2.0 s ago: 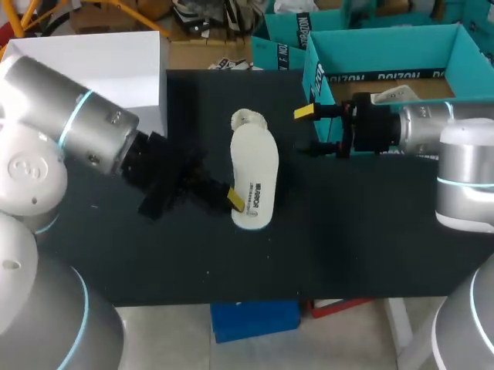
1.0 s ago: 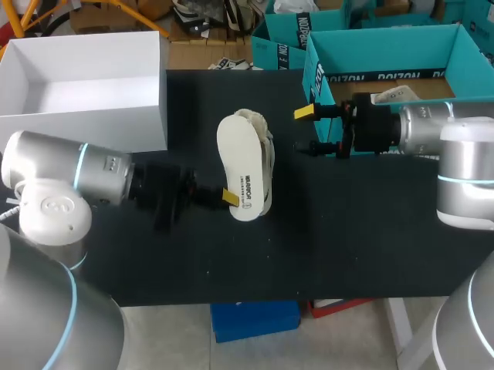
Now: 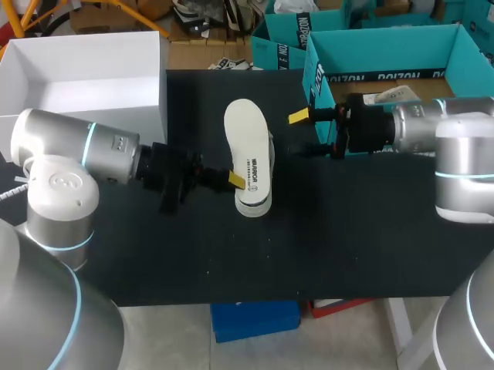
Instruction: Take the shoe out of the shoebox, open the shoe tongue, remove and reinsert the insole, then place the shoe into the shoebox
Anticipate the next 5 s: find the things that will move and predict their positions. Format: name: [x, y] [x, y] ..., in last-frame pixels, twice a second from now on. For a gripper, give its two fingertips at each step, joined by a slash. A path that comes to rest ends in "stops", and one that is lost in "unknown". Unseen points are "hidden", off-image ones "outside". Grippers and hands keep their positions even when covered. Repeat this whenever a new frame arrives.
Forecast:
robot's left gripper: [244, 186]/[243, 186] [244, 186]/[243, 187] [244, 186]/[243, 187] [244, 186]/[243, 187] [244, 185]/[243, 186] [244, 181]/[242, 184] [256, 155]/[234, 174] [262, 139]/[224, 157] [271, 121]/[224, 133] [274, 122]/[224, 128] [278, 115]/[228, 119]
robot's right gripper: [287, 121]/[286, 147] [272, 117]/[273, 143] [257, 123]/[259, 144] [248, 139]/[249, 144] [247, 140]/[247, 142] stops

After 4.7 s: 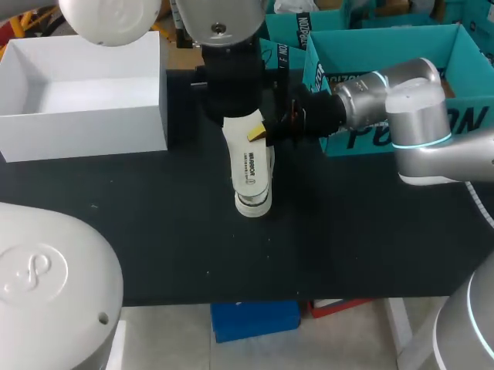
robot's left gripper: [278, 118]/[228, 123] [275, 114]/[225, 118] [269, 99]/[222, 102] [266, 83]/[221, 86] [257, 68]/[214, 72] [258, 63]/[216, 67] [264, 73]/[220, 76] [269, 102]/[222, 105] [273, 128]/[225, 132] [270, 140]/[220, 144] [263, 120]/[216, 126]

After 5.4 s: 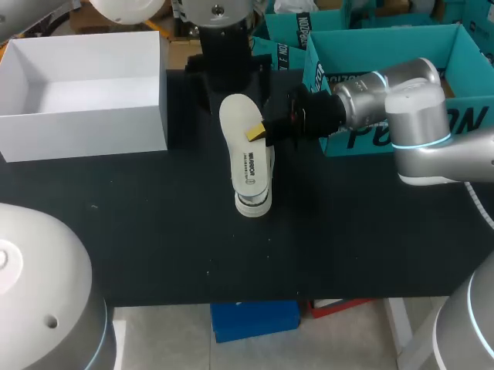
white insole with blue underside: [245, 144] [245, 144] [245, 144] [245, 144] [245, 144] [245, 144] [245, 144] [245, 144] [246, 147] [249, 152] [248, 160]
robot's left gripper: [262, 103]/[217, 110] [258, 102]/[216, 116] [239, 121]/[204, 142] [231, 124]/[210, 151] [234, 126]/[221, 156] [229, 127]/[220, 159] [227, 126]/[224, 156] [231, 131]/[230, 145] [237, 128]/[236, 140] [241, 136]/[241, 138] [246, 152]/[245, 154]
robot's right gripper: [246, 139]/[246, 141] [246, 139]/[246, 141] [246, 139]/[246, 141] [246, 139]/[246, 141] [246, 139]/[246, 141] [246, 139]/[246, 141] [246, 139]/[246, 141] [246, 139]/[246, 141] [246, 139]/[246, 141] [247, 138]/[247, 141] [250, 128]/[257, 149]

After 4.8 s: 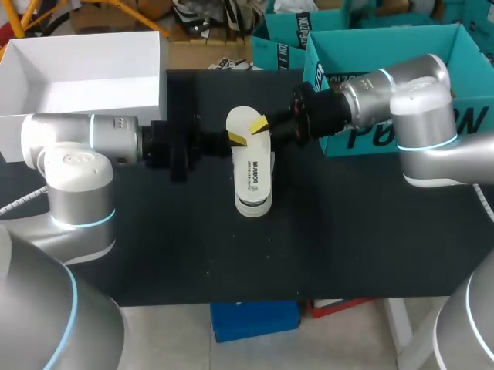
white insole with blue underside: [250, 154] [245, 169] [238, 178] [240, 183] [243, 185] [245, 188] [247, 190] [249, 186] [250, 182] stops
robot's left gripper: [245, 145]/[245, 146] [240, 160]/[239, 162] [234, 168]/[233, 170] [237, 173]/[237, 174] [241, 183]/[240, 185] [243, 187]/[242, 189] [247, 181]/[246, 183] [247, 176]/[246, 178] [251, 170]/[249, 171] [253, 169]/[248, 173] [253, 179]/[247, 184]
robot's right gripper: [249, 132]/[252, 146] [257, 128]/[270, 154] [278, 145]/[297, 173] [296, 160]/[315, 188] [303, 163]/[323, 192] stops

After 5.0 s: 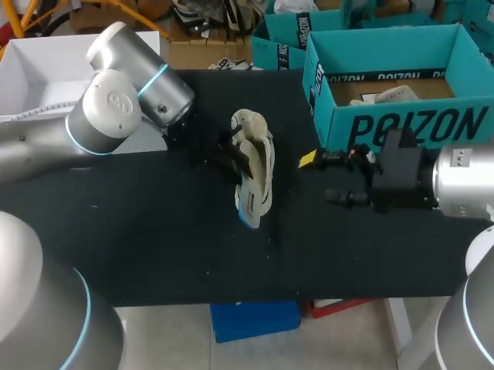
white insole with blue underside: [250, 182] [252, 181] [253, 180] [252, 177] [252, 174] [252, 175] [252, 175] [254, 172] [255, 170] [255, 168] [255, 165]
robot's left gripper: [253, 179]/[247, 184] [250, 182]/[248, 183] [250, 183]/[249, 185] [251, 179]/[250, 180] [249, 173]/[248, 175] [260, 168]/[246, 184] [259, 176]/[241, 193] [253, 186]/[251, 188] [252, 183]/[250, 184] stops

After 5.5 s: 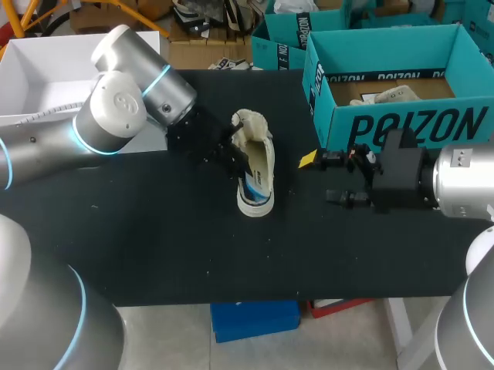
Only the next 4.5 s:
robot's left gripper: [253, 176]/[252, 177] [262, 170]/[249, 183] [255, 183]/[248, 189] [253, 186]/[251, 188] [253, 182]/[252, 183] [255, 179]/[251, 182] [260, 161]/[235, 180] [245, 176]/[238, 179] [250, 187]/[250, 187] [251, 196]/[251, 196]

